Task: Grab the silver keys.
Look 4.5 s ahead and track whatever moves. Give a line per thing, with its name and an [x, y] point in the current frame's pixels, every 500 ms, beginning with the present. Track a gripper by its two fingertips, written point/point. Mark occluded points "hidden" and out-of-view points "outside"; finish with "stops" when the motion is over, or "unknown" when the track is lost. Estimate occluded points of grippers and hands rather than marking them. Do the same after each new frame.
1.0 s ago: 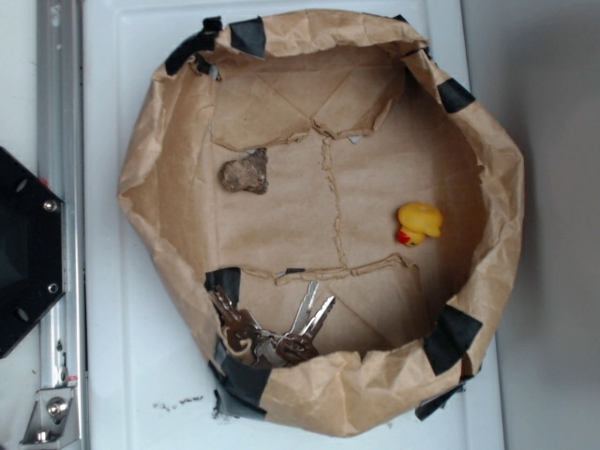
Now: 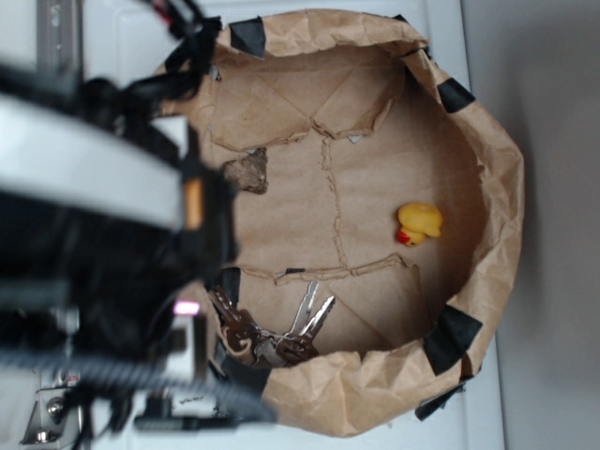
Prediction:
robot's right gripper: [198, 173]/[210, 314] [288, 141]/[279, 251] [320, 160]/[328, 251] [311, 230]/[306, 319] [290, 283]/[277, 370] [285, 295]/[276, 373] [267, 311]/[263, 353] [257, 317]/[255, 339] [321, 239]/[325, 264] [332, 231]/[338, 259]

